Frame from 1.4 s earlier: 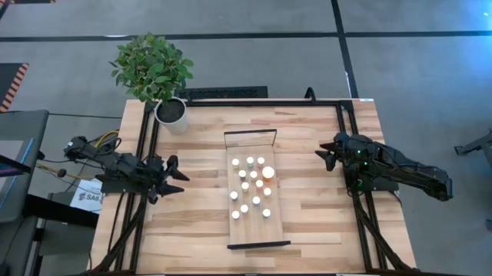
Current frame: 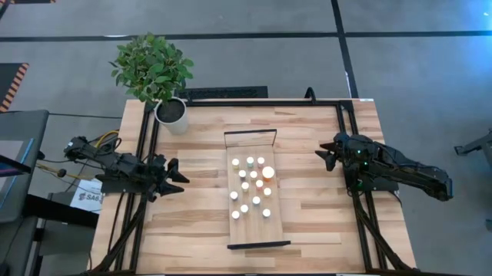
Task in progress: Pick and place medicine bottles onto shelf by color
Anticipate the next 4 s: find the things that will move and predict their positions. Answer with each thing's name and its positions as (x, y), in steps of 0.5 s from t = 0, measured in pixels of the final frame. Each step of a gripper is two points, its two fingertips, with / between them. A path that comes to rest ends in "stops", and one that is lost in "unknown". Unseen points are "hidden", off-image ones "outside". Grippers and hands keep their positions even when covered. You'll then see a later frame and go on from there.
robot's left gripper: (189, 183)/(184, 191) (191, 169)/(189, 179) stops

